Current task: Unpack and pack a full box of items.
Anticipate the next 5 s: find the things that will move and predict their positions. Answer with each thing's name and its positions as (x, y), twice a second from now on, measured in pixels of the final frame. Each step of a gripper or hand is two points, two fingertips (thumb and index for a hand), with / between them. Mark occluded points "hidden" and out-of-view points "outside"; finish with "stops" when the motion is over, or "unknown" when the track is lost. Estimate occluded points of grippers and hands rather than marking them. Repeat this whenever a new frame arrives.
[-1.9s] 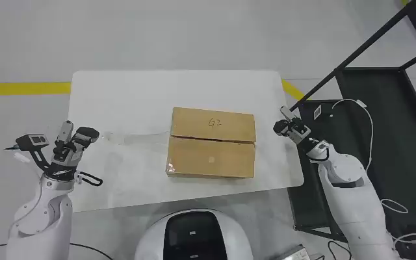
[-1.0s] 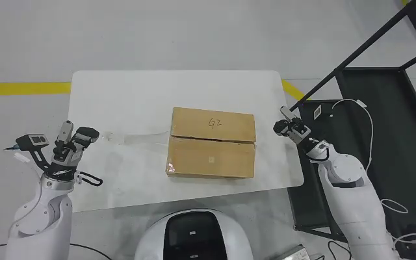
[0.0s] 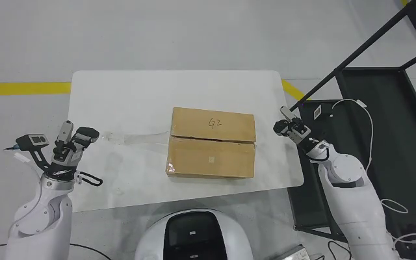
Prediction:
robot's right gripper: (283, 107)/(275, 122) (283, 107)/(275, 122) (276, 117)/(275, 127) (270, 124)/(274, 131) (264, 133)/(267, 137) (259, 143)/(257, 143) (252, 150)/(249, 150) (256, 165)/(249, 158) (246, 201)/(243, 187) (240, 202)/(244, 187) (235, 192)/(240, 177)

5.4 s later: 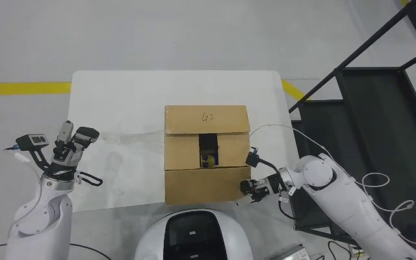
robot's left gripper: (93, 126)/(67, 124) (93, 126)/(67, 124) (93, 125)/(69, 123) (140, 154)/(133, 152) (145, 149)/(136, 144) (151, 141)/(139, 130) (171, 139)/(166, 123) (173, 120)/(162, 107) (171, 94)/(157, 78) (171, 94)/(157, 78) (176, 80)/(164, 55)
robot's right gripper: (238, 205)/(241, 189) (228, 197)/(235, 187) (254, 180)/(244, 175) (289, 137)/(263, 156) stops

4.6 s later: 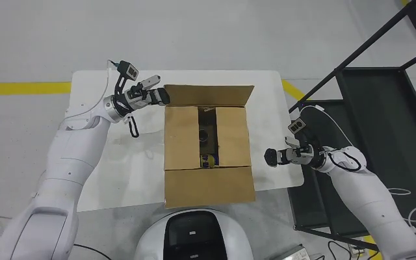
robot's left gripper: (171, 94)/(157, 77) (174, 79)/(164, 52) (164, 90)/(171, 67) (156, 89)/(166, 67) (166, 69)/(164, 53) (176, 87)/(186, 68) (170, 97)/(182, 78) (160, 67)/(160, 50) (156, 90)/(147, 81) (157, 97)/(146, 89) (151, 111)/(143, 102)
robot's right gripper: (288, 138)/(263, 156) (288, 138)/(263, 156) (288, 138)/(263, 156) (288, 138)/(263, 156) (288, 138)/(263, 156) (288, 138)/(263, 156) (288, 138)/(263, 156) (271, 137)/(250, 154) (235, 143)/(226, 156) (234, 139)/(225, 153) (193, 146)/(203, 156)

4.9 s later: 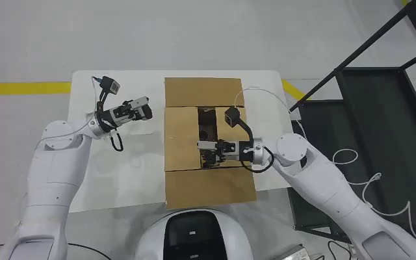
cardboard box: (207, 141) (207, 141) (207, 141) (207, 141) (206, 142) (203, 146) (201, 146) (199, 146) (200, 146) (203, 147) (205, 147)
robot's left gripper: (153, 109)/(146, 100) (148, 108)/(137, 102) (149, 107)/(142, 101) (150, 108)/(143, 100) (149, 107)/(143, 98) (145, 102)/(136, 93) (146, 93)/(126, 86) (138, 103)/(135, 89) (148, 125)/(153, 112) (159, 143)/(166, 136) (167, 144)/(170, 134)
robot's right gripper: (199, 144)/(205, 155) (189, 147)/(202, 157) (183, 153)/(199, 161) (179, 148)/(195, 154) (184, 150)/(203, 156) (170, 156)/(178, 164) (134, 162)/(146, 166) (142, 154)/(151, 159) (207, 131)/(200, 140) (210, 134)/(203, 143) (215, 131)/(210, 141)

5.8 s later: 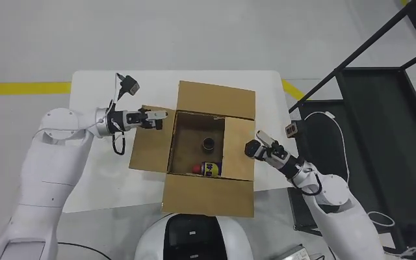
cardboard box: (208, 147) (208, 147) (208, 147) (208, 147) (208, 147) (208, 147) (208, 147) (207, 147) (204, 145) (200, 145) (200, 145)
robot's left gripper: (166, 120)/(165, 114) (196, 121)/(204, 116) (197, 120)/(205, 116) (202, 126)/(213, 122) (216, 136)/(237, 135) (222, 129)/(242, 128) (222, 130)/(241, 129) (218, 118)/(233, 114) (190, 106)/(197, 101) (191, 123)/(203, 117) (202, 124)/(220, 117)
robot's right gripper: (260, 132)/(245, 144) (275, 138)/(255, 151) (275, 138)/(255, 151) (276, 137)/(255, 150) (301, 131)/(278, 147) (300, 132)/(278, 149) (301, 131)/(282, 147) (280, 127)/(265, 143) (263, 119)/(251, 136) (268, 116)/(253, 132) (294, 138)/(272, 150)

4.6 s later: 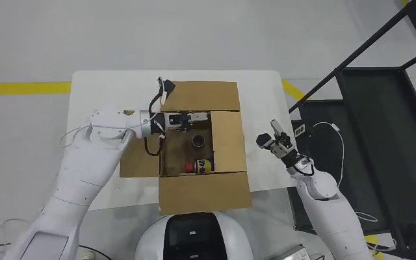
robot's left gripper: (193, 124)/(207, 116) (206, 127)/(224, 121) (225, 122)/(241, 121) (246, 122)/(261, 125) (255, 127)/(269, 129) (257, 127)/(272, 128) (242, 111)/(253, 114) (207, 115)/(210, 121) (179, 120)/(185, 135) (132, 112)/(134, 114) (125, 113)/(127, 113)
robot's right gripper: (274, 120)/(258, 135) (297, 141)/(274, 152) (284, 161)/(264, 168) (266, 175)/(250, 179) (263, 158)/(247, 164) (270, 152)/(248, 161) (292, 132)/(269, 142) (277, 129)/(266, 138) (264, 133)/(256, 141) (282, 150)/(264, 145) (279, 151)/(263, 146)

